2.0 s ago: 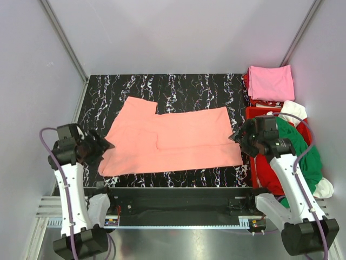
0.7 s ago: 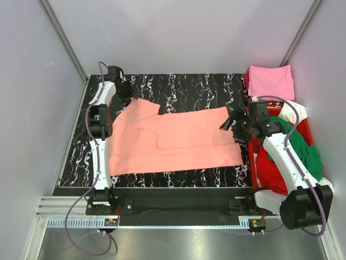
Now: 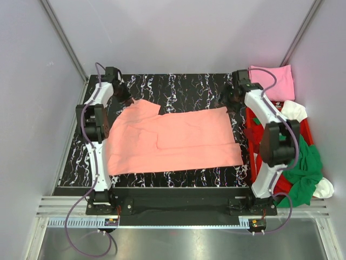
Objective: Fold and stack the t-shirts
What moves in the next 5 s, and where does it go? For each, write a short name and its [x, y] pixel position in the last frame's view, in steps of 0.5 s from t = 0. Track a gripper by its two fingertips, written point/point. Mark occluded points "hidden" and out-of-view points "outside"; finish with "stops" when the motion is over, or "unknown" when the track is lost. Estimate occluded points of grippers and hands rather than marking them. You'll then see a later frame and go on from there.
salmon t-shirt: [167, 141] [167, 140] [167, 140] [167, 141] [168, 143] [169, 146] [171, 150] stops
robot's left gripper: [133, 102]/[133, 102] [132, 95]/[132, 95] [133, 95]/[133, 95] [132, 96]/[132, 96] [128, 106]/[128, 106] [121, 123]/[121, 123] [116, 135]/[116, 135] [111, 145]/[116, 143] [107, 145]/[118, 140] [105, 141]/[115, 136] [104, 139]/[114, 135]
robot's right gripper: [216, 106]/[227, 112] [219, 106]/[229, 109] [224, 108]/[226, 108] [227, 110]/[227, 110] [233, 111]/[233, 111] [236, 122]/[236, 122] [238, 132]/[238, 132] [233, 137]/[243, 142] [217, 123]/[233, 129] [141, 127]/[154, 125] [136, 138]/[146, 136]

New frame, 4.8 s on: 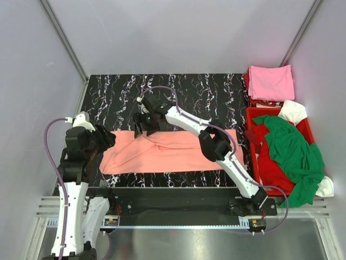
robot's right gripper: [136, 137]/[147, 135] [136, 139]/[144, 137] [139, 143]/[143, 142] [137, 137]/[139, 136] [136, 140]/[146, 135] [136, 141]/[145, 137] [141, 141]/[142, 140] [146, 144]/[146, 144] [148, 152]/[150, 151] [157, 164]/[159, 162] [153, 161]/[161, 154]

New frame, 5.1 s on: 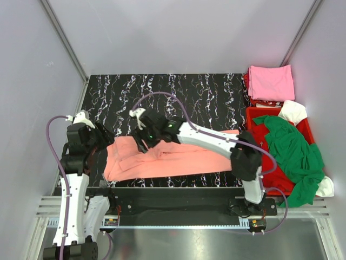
salmon t-shirt: [175, 155] [175, 155] [175, 155] [175, 155] [175, 155] [174, 154] [171, 148] [161, 160] [162, 159] [171, 145] [187, 125]
robot's left gripper: [103, 139]/[113, 134] [103, 139]/[113, 134] [103, 139]/[113, 134] [102, 139]/[112, 134] [118, 148]/[127, 144] [131, 157]/[139, 153] [142, 125]/[150, 121] [153, 98]/[165, 95] [122, 127]/[135, 123] [117, 139]/[131, 136] [117, 137]/[131, 134]
robot's right gripper: [140, 150]/[149, 142] [143, 159]/[151, 152] [151, 160]/[152, 159] [156, 178]/[159, 173] [171, 143]/[179, 139] [186, 146]/[193, 145] [164, 158]/[172, 158] [154, 147]/[164, 146] [150, 133]/[158, 133] [159, 120]/[166, 121] [190, 91]/[197, 95]

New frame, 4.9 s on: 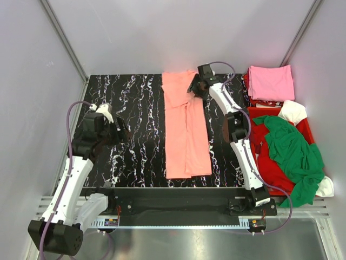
salmon t-shirt: [186, 125] [189, 123] [189, 123] [189, 123] [189, 123] [189, 124] [187, 130] [187, 117] [188, 112] stops
robot's left gripper: [116, 137]/[131, 134] [117, 137]/[131, 134] [144, 156]/[156, 155] [160, 169]/[171, 167] [166, 173]/[175, 170] [172, 174]/[172, 174] [168, 179]/[168, 179] [168, 148]/[168, 148] [168, 122]/[168, 122] [168, 114]/[168, 114] [157, 102]/[164, 99]
robot's right gripper: [187, 93]/[194, 97] [189, 90]/[200, 96] [210, 112]/[223, 120] [210, 166]/[221, 172] [210, 169]/[211, 170] [210, 170]/[210, 170] [209, 175]/[209, 175] [209, 140]/[209, 140] [212, 118]/[212, 118] [209, 114]/[209, 114] [210, 95]/[220, 99]

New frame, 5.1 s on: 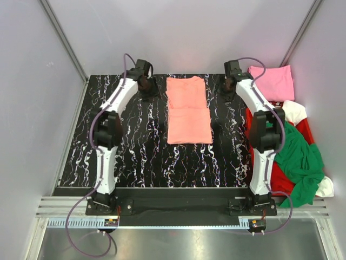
salmon t-shirt: [188, 111] [188, 111] [188, 111] [188, 111] [189, 115] [190, 135] [190, 141] [191, 138] [189, 133] [187, 133] [183, 136]
robot's left gripper: [155, 101]/[162, 98] [164, 136]/[173, 134] [164, 142]/[174, 139] [168, 143]/[172, 142] [172, 145]/[172, 145] [172, 167]/[172, 167] [170, 152]/[170, 152] [165, 130]/[165, 130] [164, 118]/[165, 118] [148, 115]/[158, 110] [138, 122]/[149, 118]
robot's right gripper: [212, 97]/[222, 101] [206, 136]/[219, 143] [207, 138]/[216, 143] [209, 141]/[211, 142] [211, 143]/[211, 143] [221, 159]/[221, 159] [224, 146]/[224, 146] [216, 121]/[216, 121] [203, 107]/[207, 110] [206, 112]/[217, 119] [196, 140]/[206, 145]

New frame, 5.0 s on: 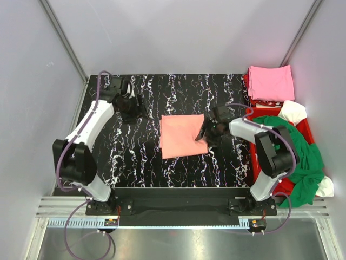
salmon t-shirt: [183, 136] [178, 139] [177, 140] [179, 138] [212, 118] [234, 101] [247, 88] [257, 80] [258, 77] [263, 69] [270, 70]
robot's left gripper: [138, 123]/[149, 118] [129, 129]/[141, 126] [125, 137]/[138, 135] [120, 142]/[134, 140] [120, 148]/[133, 145] [120, 144]/[133, 141] stops
robot's right gripper: [196, 140]/[206, 145] [195, 136]/[209, 143] [198, 132]/[204, 137] [197, 135]/[197, 135] [222, 101]/[222, 101] [245, 84]/[245, 84] [259, 69]/[259, 69] [267, 60]/[267, 60] [268, 59]/[268, 59] [272, 52]/[272, 52] [285, 56]/[285, 56]

